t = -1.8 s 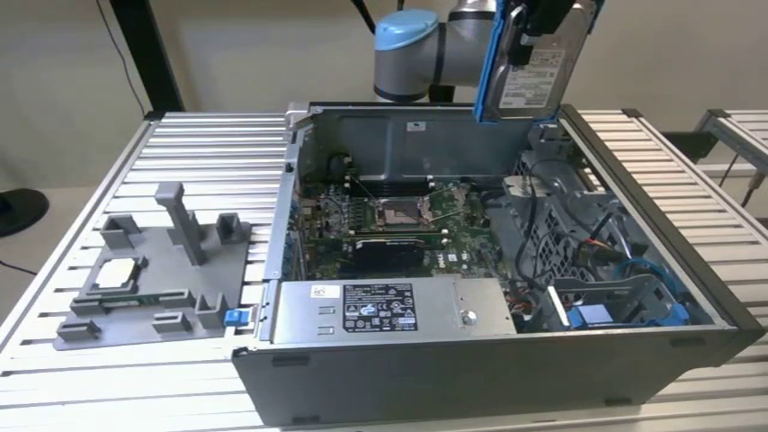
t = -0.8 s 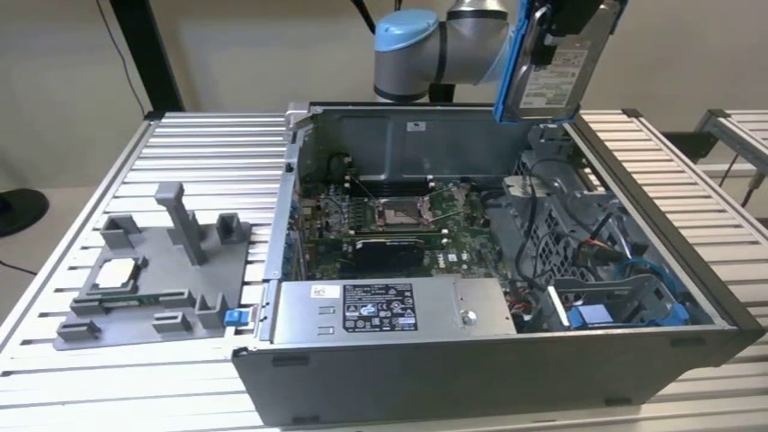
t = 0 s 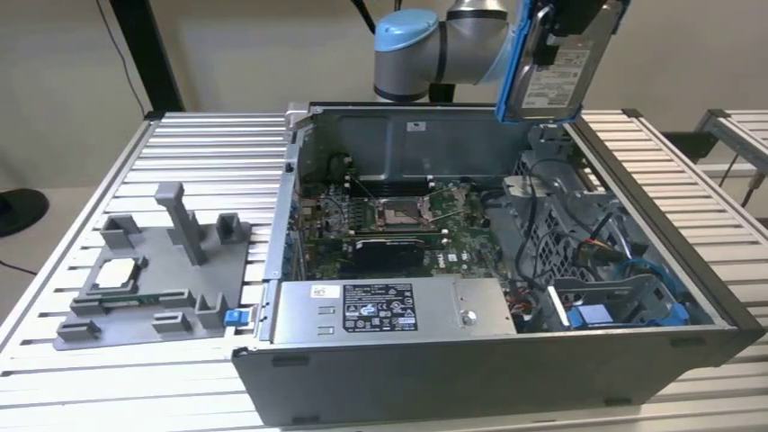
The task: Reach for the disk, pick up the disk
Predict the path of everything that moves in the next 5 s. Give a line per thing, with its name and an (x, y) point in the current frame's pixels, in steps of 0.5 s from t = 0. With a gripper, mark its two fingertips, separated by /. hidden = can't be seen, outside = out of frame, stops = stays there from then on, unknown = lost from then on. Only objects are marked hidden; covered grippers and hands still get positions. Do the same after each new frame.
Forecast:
hard disk in blue caddy: (559, 56) (560, 57) (561, 58) (563, 58) (564, 59) (567, 62) (571, 66) (575, 71) (580, 75) (586, 79) (592, 84)
black two-finger gripper: (544, 65)/(538, 56) (545, 65)/(539, 57) (546, 66)/(540, 58) (547, 67)/(541, 58) (548, 67)/(542, 59) (552, 71)/(546, 62) (555, 75)/(549, 66) (559, 79)/(553, 70) (564, 84)/(558, 74) (569, 89)/(563, 80) (575, 95)/(569, 85)

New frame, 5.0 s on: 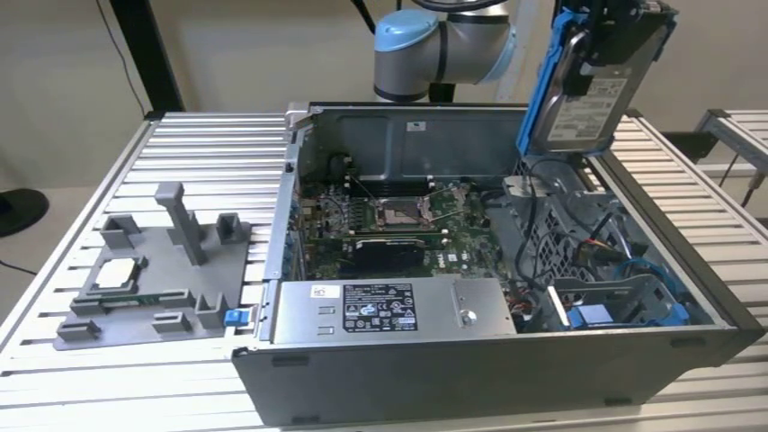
hard disk in blue caddy: (592, 84) (598, 89) (604, 94) (608, 97) (612, 101) (617, 104) (622, 108) (627, 112) (631, 117) (636, 121) (646, 131)
black two-finger gripper: (575, 95)/(569, 85) (580, 100)/(573, 90) (584, 106)/(577, 95) (588, 110)/(581, 99) (591, 114)/(584, 103) (595, 118)/(588, 107) (599, 122)/(592, 111) (603, 126)/(596, 115) (608, 130)/(600, 119) (612, 136)/(604, 124) (620, 145)/(612, 133)

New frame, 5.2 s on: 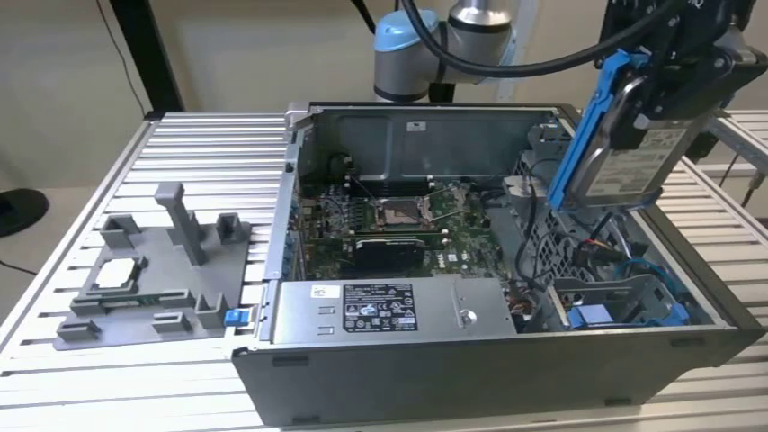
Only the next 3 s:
hard disk in blue caddy: (649, 134) (658, 143) (667, 153) (673, 164) (676, 176) (673, 192) (671, 202)
black two-finger gripper: (624, 149)/(616, 137) (631, 159)/(623, 146) (639, 169)/(630, 156) (646, 182)/(637, 168) (652, 196)/(642, 181) (661, 214)/(652, 198) (667, 224)/(658, 209)

